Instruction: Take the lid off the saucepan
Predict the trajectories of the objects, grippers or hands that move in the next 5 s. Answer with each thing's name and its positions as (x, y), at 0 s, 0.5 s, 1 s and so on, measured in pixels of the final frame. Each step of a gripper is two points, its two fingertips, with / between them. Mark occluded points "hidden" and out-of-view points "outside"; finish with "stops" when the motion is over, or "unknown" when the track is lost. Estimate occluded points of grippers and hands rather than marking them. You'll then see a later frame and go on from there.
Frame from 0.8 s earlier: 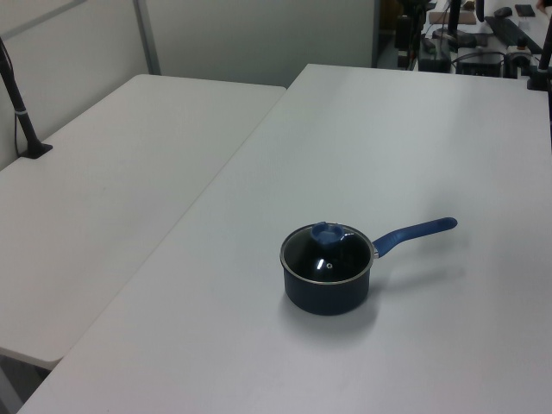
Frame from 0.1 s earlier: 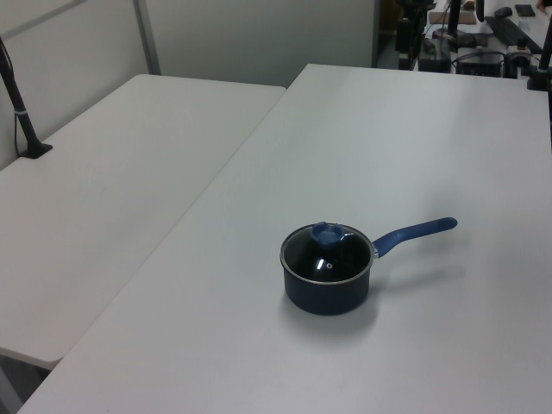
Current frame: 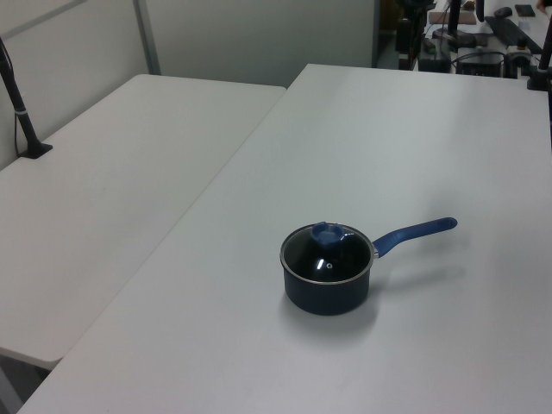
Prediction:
glass lid with blue knob: (328, 252) (328, 252) (328, 252) (328, 252) (328, 252) (328, 252) (328, 252) (326, 245) (335, 203) (364, 184) (384, 193)
gripper: (415, 54)/(405, 70) (392, 90)/(387, 108) (353, 163)/(349, 187) (331, 204)/(319, 230) (329, 217)/(317, 245) (328, 223)/(318, 247) (329, 228)/(320, 250) (327, 227)/(320, 245) (337, 183)/(328, 198) (367, 166)/(360, 179) (389, 177)/(383, 190)

